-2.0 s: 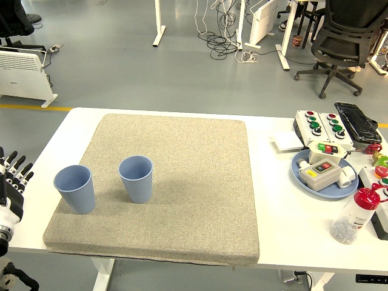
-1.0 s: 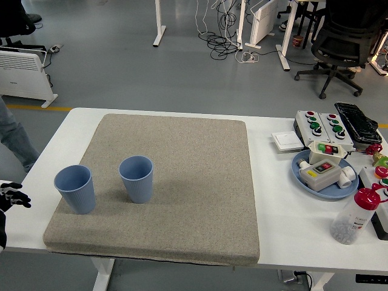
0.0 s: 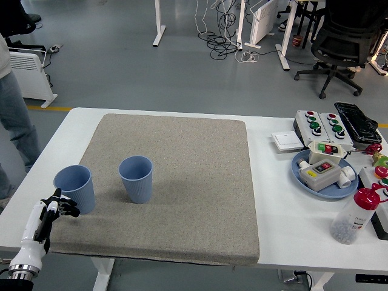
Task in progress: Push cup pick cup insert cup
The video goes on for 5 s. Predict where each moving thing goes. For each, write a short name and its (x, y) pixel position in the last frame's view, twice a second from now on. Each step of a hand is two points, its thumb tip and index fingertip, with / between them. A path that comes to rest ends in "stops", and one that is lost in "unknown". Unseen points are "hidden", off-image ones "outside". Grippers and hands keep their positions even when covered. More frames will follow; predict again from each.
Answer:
blue ribbed plastic cup: (75, 189) (77, 187) (80, 183) (82, 176) (85, 169) (86, 162) (88, 157) (89, 154) (89, 153) (90, 151) (90, 149)
black and white robot hand: (58, 190)/(76, 204) (65, 188)/(81, 203) (73, 187)/(89, 201) (78, 181)/(93, 194) (84, 172)/(98, 186) (88, 164)/(101, 176) (89, 159)/(101, 171) (90, 155)/(102, 167) (91, 154)/(103, 166) (92, 152)/(105, 164) (93, 149)/(105, 161)

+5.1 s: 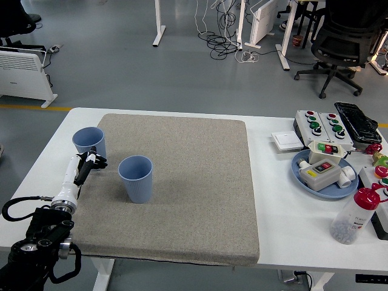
blue ribbed plastic cup: (136, 179) (136, 179) (136, 179) (136, 179) (136, 179) (136, 179) (134, 179) (133, 158) (125, 124) (92, 106) (86, 115)
black and white robot hand: (93, 148)/(105, 160) (84, 149)/(97, 162) (105, 112)/(109, 119) (161, 169)/(164, 132) (150, 191)/(161, 149) (143, 189)/(154, 153) (141, 189)/(148, 158) (140, 167)/(148, 139) (131, 133)/(139, 104) (100, 113)/(103, 84) (95, 121)/(97, 93)

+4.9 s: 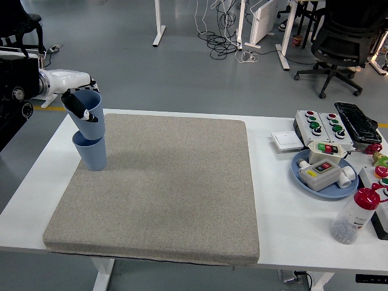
blue ribbed plastic cup: (87, 114) (82, 119) (82, 120) (83, 122) (89, 143) stops
black and white robot hand: (96, 120)/(98, 92) (93, 125)/(94, 97) (92, 126)/(93, 99) (94, 127)/(93, 101) (95, 125)/(90, 85) (98, 56)/(78, 37) (53, 39)/(73, 41) (40, 88)/(64, 77) (7, 159)/(27, 142) (0, 176)/(20, 158) (0, 175)/(19, 157)

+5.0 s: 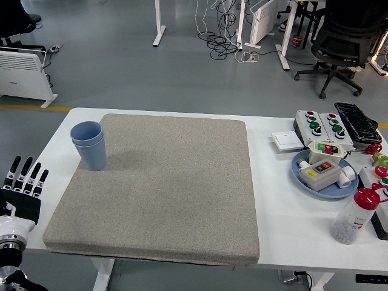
black and white robot hand: (0, 175)/(19, 157) (0, 176)/(14, 159) (0, 179)/(14, 162) (0, 185)/(13, 169) (0, 186)/(13, 171) (0, 185)/(12, 169) (0, 185)/(13, 169) (0, 185)/(13, 169) (0, 184)/(14, 169) (0, 184)/(16, 169) (0, 184)/(18, 169)

